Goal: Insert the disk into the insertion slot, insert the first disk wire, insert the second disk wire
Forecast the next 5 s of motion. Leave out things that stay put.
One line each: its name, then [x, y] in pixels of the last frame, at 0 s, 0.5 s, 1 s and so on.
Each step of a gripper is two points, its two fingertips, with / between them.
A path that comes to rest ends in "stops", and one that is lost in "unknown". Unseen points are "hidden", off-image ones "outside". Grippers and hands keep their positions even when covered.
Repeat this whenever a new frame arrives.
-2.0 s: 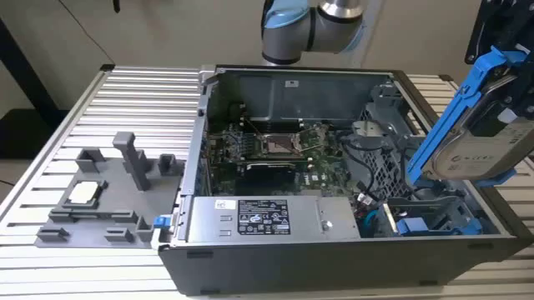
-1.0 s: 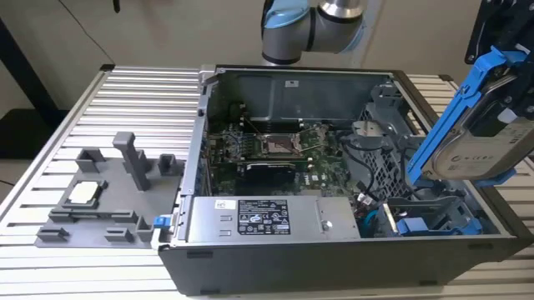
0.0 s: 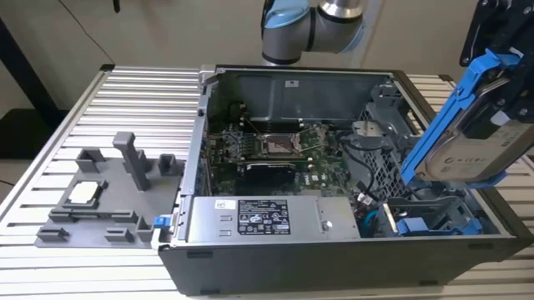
hard disk in blue caddy: [475, 130] [470, 135] [468, 140] [467, 146] [467, 153] [463, 159] [458, 164] [454, 170] [451, 173] [448, 176] [446, 178]
gripper: [460, 119]/[474, 134] [456, 122]/[470, 138] [455, 127]/[468, 142] [455, 133]/[468, 149] [455, 139]/[468, 155] [451, 145]/[464, 160] [448, 150]/[460, 166] [445, 155]/[456, 170] [442, 159]/[454, 174] [439, 163]/[450, 178] [438, 164]/[449, 179]

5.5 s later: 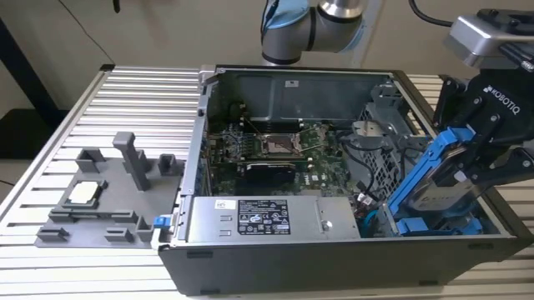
hard disk in blue caddy: [443, 181] [439, 186] [434, 190] [432, 193] [432, 193] [427, 206] [419, 227] stops
gripper: [435, 167]/[445, 182] [429, 173]/[439, 188] [426, 177]/[435, 192] [424, 179]/[434, 194] [424, 178]/[433, 193] [423, 176]/[435, 195] [422, 173]/[436, 197] [424, 171]/[440, 194] [428, 168]/[444, 192] [432, 164]/[447, 187] [431, 158]/[445, 182]

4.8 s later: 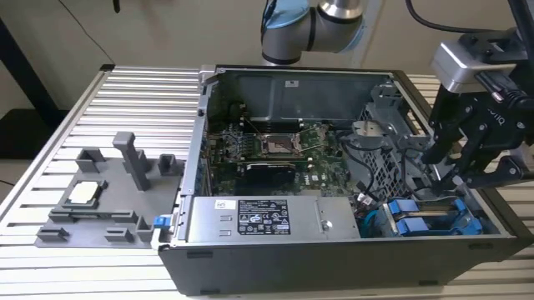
gripper: [432, 160]/[446, 184] [431, 154]/[444, 178] [436, 151]/[450, 174] [441, 148]/[456, 172] [445, 148]/[460, 172] [449, 148]/[465, 171] [452, 148]/[468, 171] [451, 146]/[467, 169] [451, 146]/[467, 169] [451, 146]/[466, 168] [456, 154]/[461, 161]

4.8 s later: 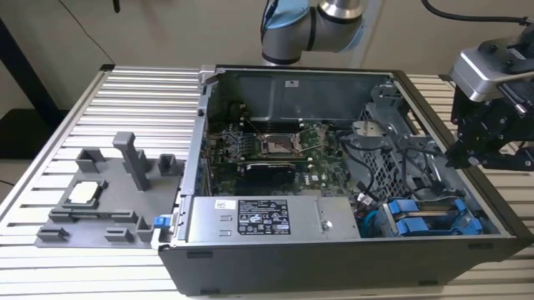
gripper: [454, 152]/[462, 163] [456, 155]/[460, 160] [456, 155]/[460, 160] [456, 155]/[460, 160] [456, 155]/[460, 161] [455, 158]/[459, 164] [455, 161]/[458, 167] [454, 164]/[457, 170] [452, 167]/[455, 173] [450, 170]/[453, 176] [450, 175]/[454, 181]

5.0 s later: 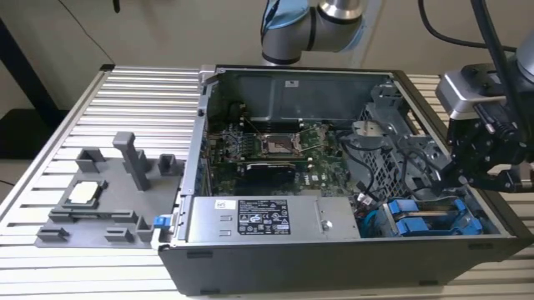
gripper: [450, 175]/[454, 181] [449, 179]/[452, 185] [448, 182]/[451, 188] [447, 186]/[450, 192] [448, 188]/[451, 194] [449, 190]/[452, 196] [448, 192]/[451, 198] stops

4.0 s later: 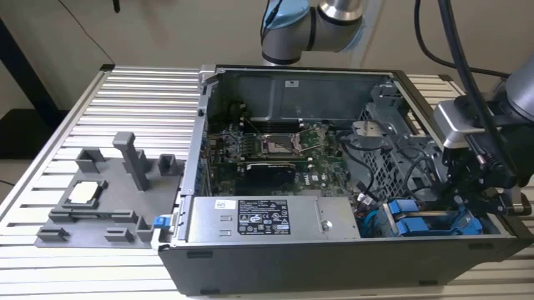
gripper: [448, 193]/[451, 199] [447, 193]/[450, 199] [446, 195]/[449, 201] [445, 196]/[448, 202] [445, 196]/[448, 202] [446, 191]/[452, 202] [454, 182]/[461, 193] [463, 171]/[470, 183] [468, 166]/[475, 178] [466, 164]/[473, 175] [460, 153]/[466, 164]

